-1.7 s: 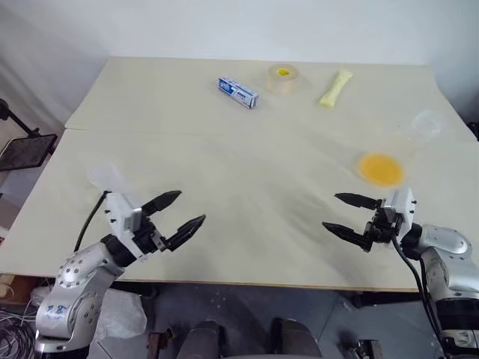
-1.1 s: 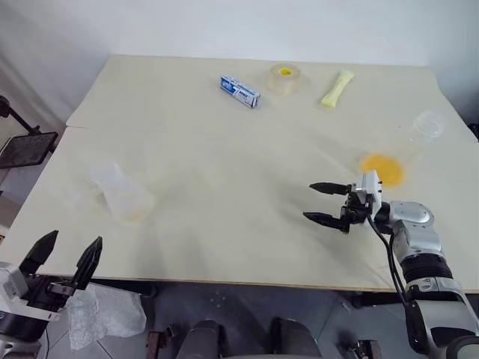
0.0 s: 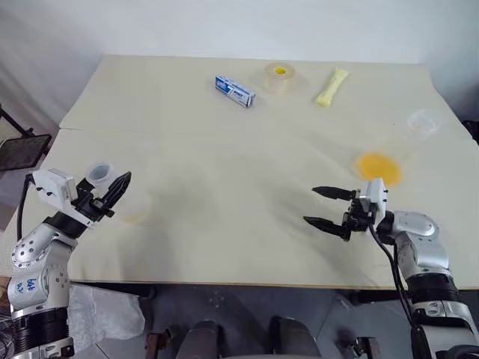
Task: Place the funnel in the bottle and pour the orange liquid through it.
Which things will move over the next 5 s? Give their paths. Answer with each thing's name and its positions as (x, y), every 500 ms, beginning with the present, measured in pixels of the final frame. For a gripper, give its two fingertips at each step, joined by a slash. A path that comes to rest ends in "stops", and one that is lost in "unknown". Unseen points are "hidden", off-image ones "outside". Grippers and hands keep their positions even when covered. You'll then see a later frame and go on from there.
translucent conical flask: (117, 194) (177, 183) (248, 169) (269, 169) (269, 169) (268, 169) (272, 169) (269, 169) stops
clear funnel: hidden hidden (85, 191) (85, 191) (85, 191) (87, 191) (91, 189) (87, 192) (87, 194) (101, 167) (165, 118)
large clear plastic bottle: (398, 147) (400, 146) (403, 147) (406, 147) (406, 147) (404, 148) (408, 149) (404, 148) stops
orange liquid: (377, 168) (379, 168) (382, 168) (385, 169) (384, 169) (383, 169) (387, 171) (383, 169) stops
left gripper: (98, 172)/(131, 172) (169, 158)/(195, 165) (255, 142)/(272, 156) (277, 142)/(293, 166) (241, 147)/(258, 172) (135, 172)/(165, 189) (37, 221)/(79, 221) (57, 198)/(94, 200) (79, 199)/(98, 199) (104, 166)/(110, 167) (172, 117)/(174, 121)
right gripper: (311, 188)/(303, 218) (327, 193)/(314, 221) (345, 196)/(327, 224) (351, 196)/(330, 223) (350, 197)/(330, 225) (337, 193)/(323, 222) (325, 195)/(315, 225) (324, 196)/(315, 226) (326, 198)/(315, 227) (329, 193)/(316, 221) (340, 181)/(323, 209)

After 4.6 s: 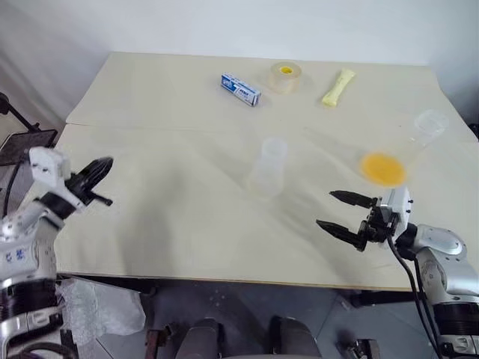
clear funnel: (105, 160) (180, 107) (237, 109) (259, 127) (264, 133) (270, 138) (273, 141) (273, 141) (273, 141) (271, 141) (268, 141)
left gripper: (109, 157)/(113, 159) (187, 107)/(189, 111) (235, 115)/(237, 120) (257, 127)/(260, 134) (259, 129)/(260, 135) (266, 134)/(259, 150) (273, 100)/(265, 138) (219, 104)/(227, 134) (199, 162)/(202, 194) (197, 168)/(204, 200) (195, 171)/(205, 203)
right gripper: (329, 192)/(316, 220) (343, 178)/(325, 206) (344, 160)/(320, 191) (342, 169)/(317, 197) (345, 174)/(318, 202) (344, 175)/(317, 204) (357, 175)/(327, 202) (411, 177)/(369, 191) (445, 191)/(399, 195) (451, 159)/(409, 159) (430, 135)/(393, 138)

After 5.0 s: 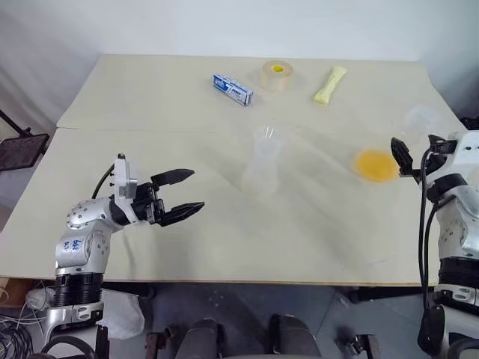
large clear plastic bottle: (397, 144) (397, 144) (381, 137) (334, 120) (312, 104) (311, 90) (312, 86) (314, 81) (314, 75) stops
orange liquid: (376, 165) (376, 165) (364, 159) (330, 138) (306, 114) (309, 109) (310, 99) (312, 89) (310, 90) (303, 94) (253, 182)
left gripper: (195, 171)/(205, 203) (196, 171)/(207, 203) (200, 164)/(209, 197) (203, 154)/(211, 187) (207, 155)/(214, 189) (210, 156)/(218, 190) (211, 156)/(219, 190) (212, 156)/(219, 189) stops
right gripper: (430, 135)/(393, 138) (427, 123)/(388, 121) (407, 115)/(376, 116) (342, 91)/(311, 112) (292, 90)/(277, 122) (283, 84)/(276, 121) (281, 85)/(278, 120) (279, 85)/(280, 120) (274, 86)/(279, 120) (272, 89)/(279, 121) (273, 91)/(281, 122)

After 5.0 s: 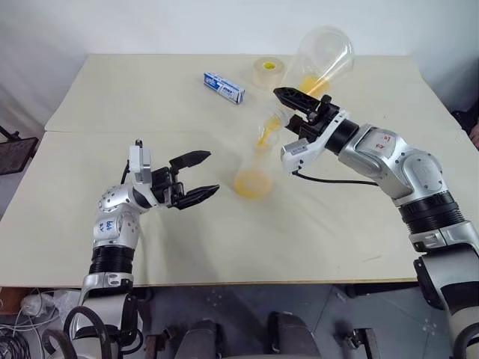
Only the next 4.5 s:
large clear plastic bottle: (315, 72) (316, 71) (314, 71) (314, 60) (311, 60) (317, 67) (339, 79) (351, 102) (364, 126) (373, 144)
left gripper: (211, 153)/(219, 185) (212, 153)/(220, 187) (212, 155)/(220, 187) (212, 152)/(220, 185) (213, 150)/(221, 183) (212, 150)/(220, 182) (210, 152)/(217, 179) (207, 153)/(216, 179) (204, 154)/(215, 178) (201, 154)/(214, 178)
right gripper: (273, 91)/(281, 122) (274, 92)/(282, 123) (271, 95)/(281, 123) (271, 89)/(282, 117) (267, 93)/(280, 119) (281, 85)/(286, 114) (320, 58)/(300, 95) (355, 66)/(327, 92) (389, 74)/(355, 90) (419, 60)/(378, 70)

